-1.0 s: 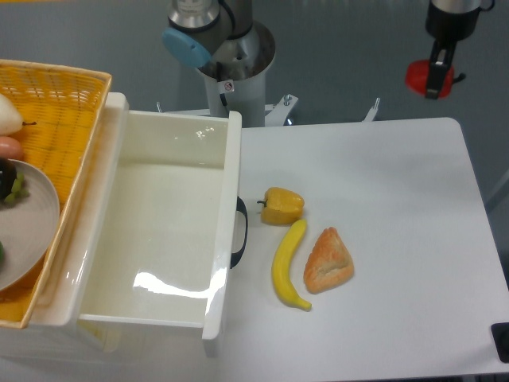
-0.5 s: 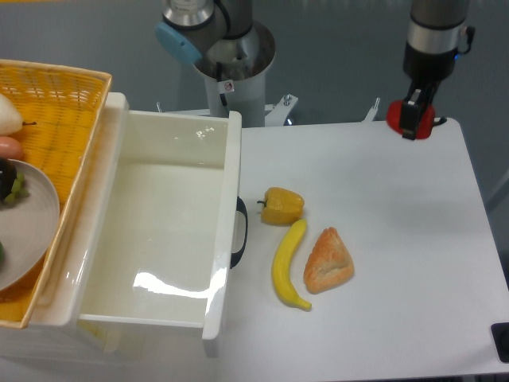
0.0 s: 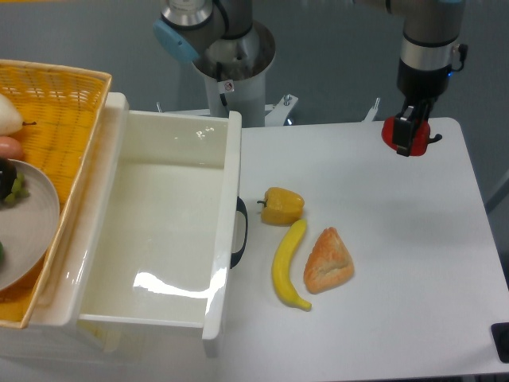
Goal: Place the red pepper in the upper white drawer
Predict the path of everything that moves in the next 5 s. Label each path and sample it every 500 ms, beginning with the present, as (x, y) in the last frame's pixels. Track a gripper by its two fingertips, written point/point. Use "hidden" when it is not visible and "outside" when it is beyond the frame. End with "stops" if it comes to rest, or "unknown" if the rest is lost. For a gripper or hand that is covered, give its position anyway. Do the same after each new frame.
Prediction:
red pepper: (406, 135) (406, 135) (411, 132) (415, 129) (402, 162) (437, 193) (491, 207) hidden hidden hidden hidden
gripper: (420, 132)/(408, 151) (420, 132)/(408, 150) (425, 128)/(415, 145) (428, 126)/(416, 142) (442, 111)/(417, 141) (445, 116)/(420, 146) (435, 140)/(412, 171) (427, 156)/(398, 186) (471, 81)/(443, 123) (505, 22)/(475, 65) outside/(476, 9)

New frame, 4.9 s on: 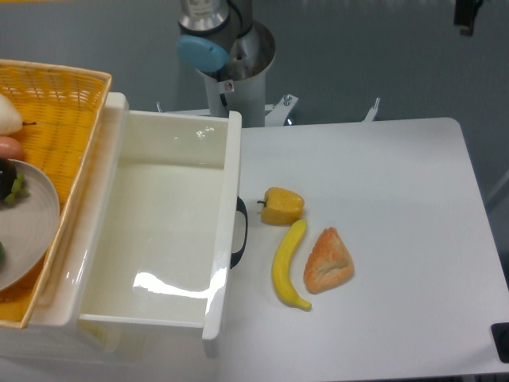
gripper: outside/(472, 26) outside outside outside outside outside stops

